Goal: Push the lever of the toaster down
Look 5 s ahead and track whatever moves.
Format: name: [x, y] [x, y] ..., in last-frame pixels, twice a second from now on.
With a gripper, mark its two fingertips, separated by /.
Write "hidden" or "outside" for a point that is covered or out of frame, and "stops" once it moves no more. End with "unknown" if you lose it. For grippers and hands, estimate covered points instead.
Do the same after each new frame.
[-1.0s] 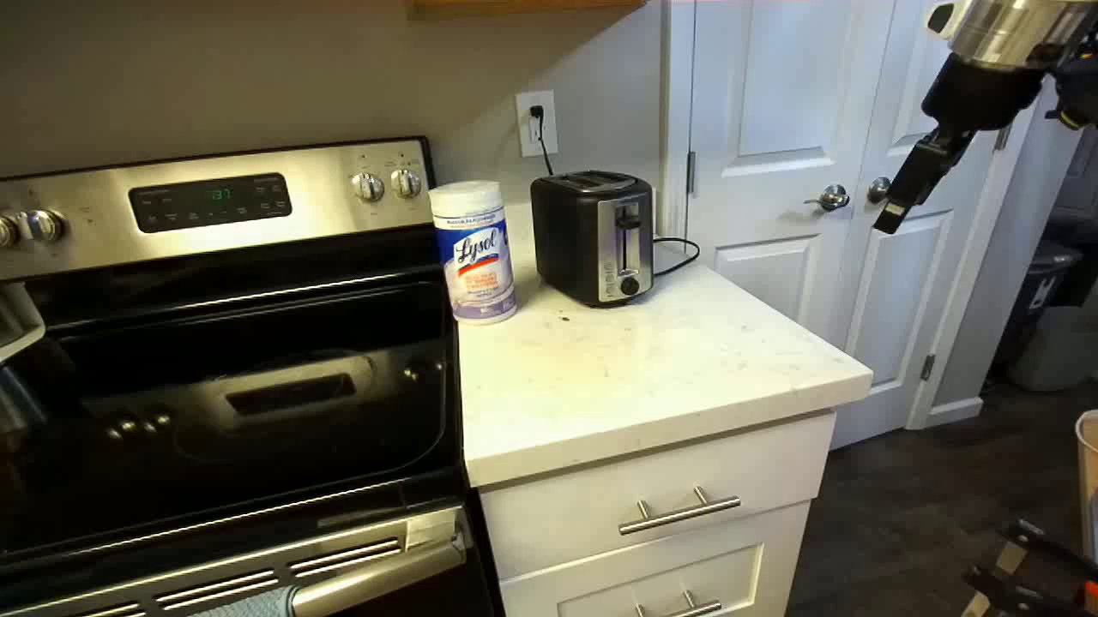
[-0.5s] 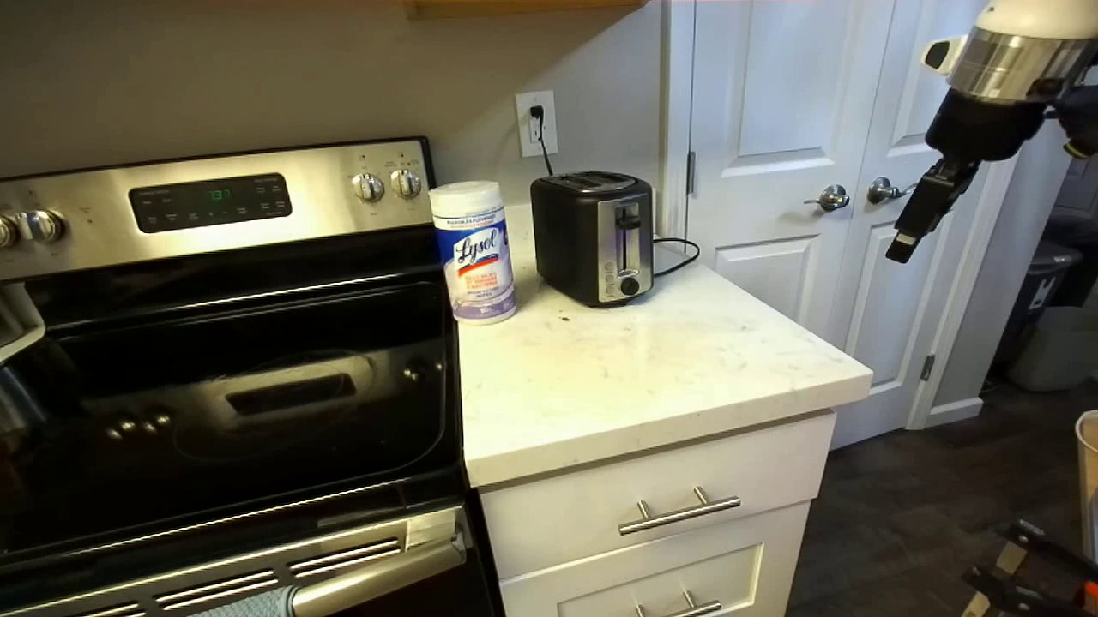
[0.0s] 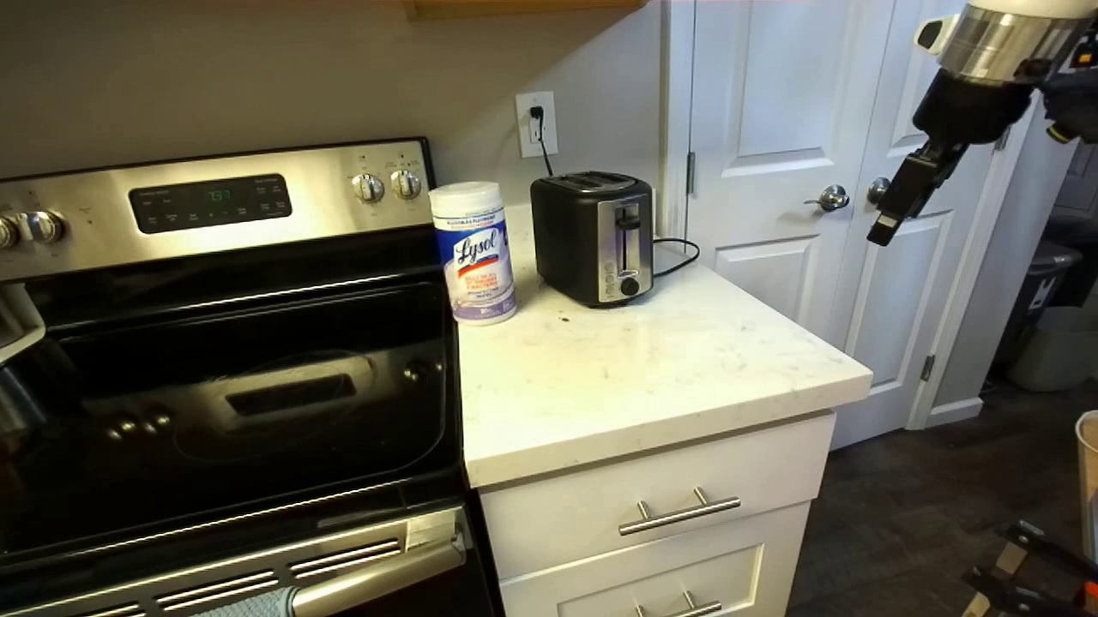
gripper: [904, 214]/[876, 240] [814, 189]/[775, 200] [730, 160]/[684, 164] [683, 125]/[633, 122] [671, 123]/[620, 121] [669, 145]/[621, 145] [654, 185]/[629, 187] [634, 188]/[633, 188] [628, 205]/[627, 205] [624, 217]/[624, 217] [623, 223]/[623, 223]

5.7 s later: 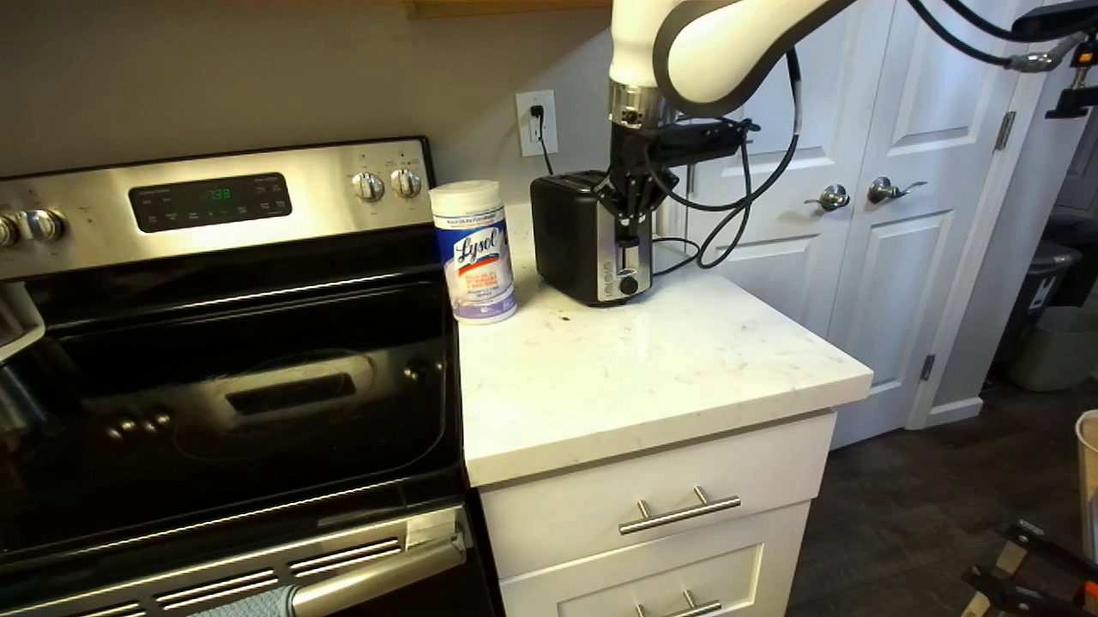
black toaster lever: [628, 242] [628, 253] [628, 264] [628, 266] [628, 261] [629, 248] [630, 233] [629, 258] [626, 266] stops
gripper: [630, 235]/[629, 235] [629, 243]/[629, 243] [629, 259]/[629, 259] [629, 259]/[629, 259] [629, 256]/[629, 256] [630, 224]/[630, 224] [637, 232]/[636, 233] [636, 261]/[636, 261] [634, 265]/[633, 266] [618, 219]/[618, 219] [628, 204]/[628, 204]

